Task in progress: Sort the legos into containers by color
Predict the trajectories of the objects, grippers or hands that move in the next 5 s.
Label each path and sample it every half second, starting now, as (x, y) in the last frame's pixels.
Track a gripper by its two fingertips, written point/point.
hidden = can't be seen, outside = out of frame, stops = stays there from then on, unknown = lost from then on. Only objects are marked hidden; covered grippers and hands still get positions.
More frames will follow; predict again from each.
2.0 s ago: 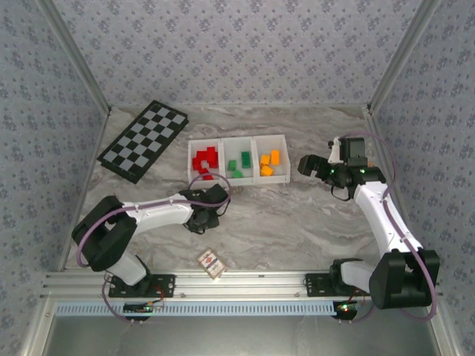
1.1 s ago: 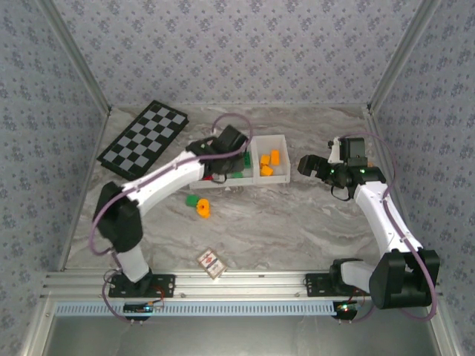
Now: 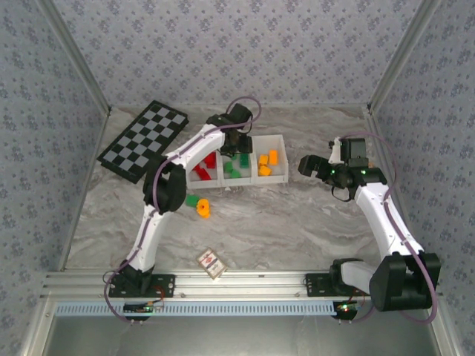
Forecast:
round orange lego: (203, 208) (203, 208) (203, 208) (203, 208) (204, 210) (204, 210) (204, 210) hidden hidden hidden (271, 155)
robot's left gripper: (229, 151)/(245, 150) (229, 146)/(247, 145) (200, 167)/(222, 167) (181, 202)/(208, 199) (192, 209)/(214, 205) (195, 212)/(213, 208) (200, 210)/(213, 208) (219, 194)/(229, 193) (252, 152)/(262, 153) (264, 151)/(275, 152) (261, 149)/(279, 149)

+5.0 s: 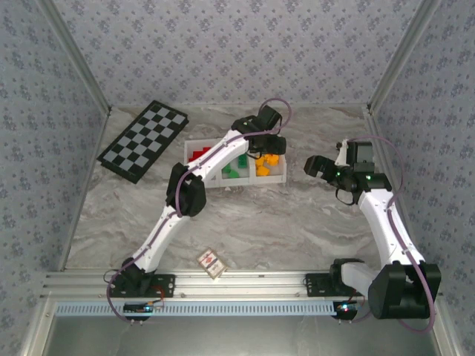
square green lego: hidden hidden hidden (192, 201) (192, 201) (192, 202) (193, 198) (206, 179) (232, 148) (238, 148) (238, 156)
robot's left gripper: (261, 149)/(279, 149) (256, 133)/(282, 139) (189, 173)/(217, 180) (174, 193)/(201, 196) (180, 198)/(199, 200) (186, 199)/(199, 200) (186, 198)/(197, 199) (200, 162)/(211, 161) (231, 138)/(241, 138) (228, 140)/(245, 142) (202, 134)/(228, 136)
robot's right gripper: (309, 166)/(332, 176) (326, 166)/(350, 177) (324, 178)/(348, 190) (323, 180)/(347, 191) (323, 180)/(347, 192) (323, 180)/(347, 191) (323, 179)/(346, 191) (321, 181)/(344, 193) (320, 186)/(343, 198) (321, 185)/(344, 198) (324, 178)/(347, 189)

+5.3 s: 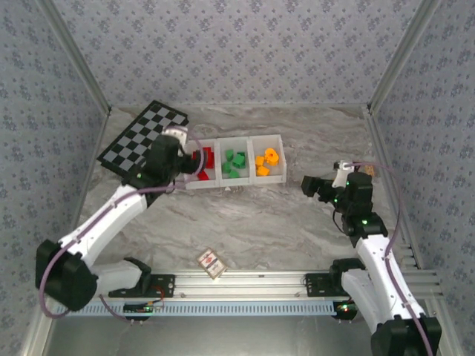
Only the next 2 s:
robot's left gripper: (172, 148)/(200, 152) (147, 176)/(175, 177) (133, 177)/(159, 174) (138, 174)/(163, 173) (135, 169)/(161, 168)
robot's right gripper: (307, 177)/(331, 180) (320, 179)/(345, 181) (314, 172)/(339, 172) (318, 169)/(344, 171) (318, 169)/(344, 171)

